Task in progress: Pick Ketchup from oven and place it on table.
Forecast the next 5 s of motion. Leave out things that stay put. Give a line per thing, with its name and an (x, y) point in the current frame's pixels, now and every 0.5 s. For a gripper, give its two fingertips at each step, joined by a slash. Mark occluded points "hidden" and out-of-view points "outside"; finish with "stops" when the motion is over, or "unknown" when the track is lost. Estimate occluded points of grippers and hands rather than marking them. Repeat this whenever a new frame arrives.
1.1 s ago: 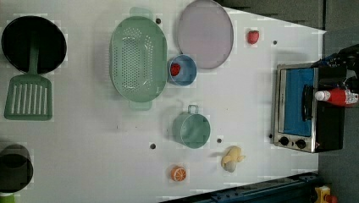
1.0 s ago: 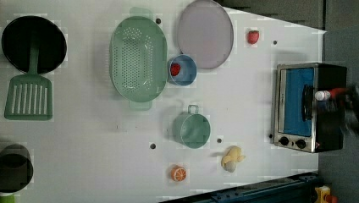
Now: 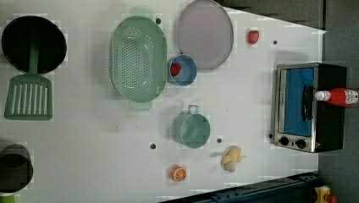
red ketchup bottle: (340, 97) (340, 97) (340, 97) (339, 97) (338, 96) (345, 98) (356, 101) hidden (327, 91) (268, 107) (247, 112)
black robot gripper: outside outside outside outside (343, 84)/(343, 108) (341, 86)/(341, 106) outside outside (317, 77)/(337, 98) (257, 97)/(277, 112) (241, 101)/(256, 116)

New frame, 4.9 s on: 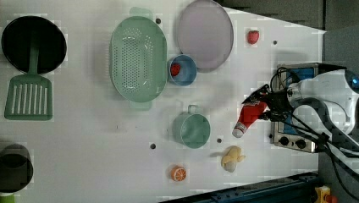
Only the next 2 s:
red ketchup bottle: (251, 114) (236, 107) (232, 109) stops
black robot gripper: (242, 103)/(259, 117) (237, 95)/(249, 113) (239, 95)/(253, 115) outside outside

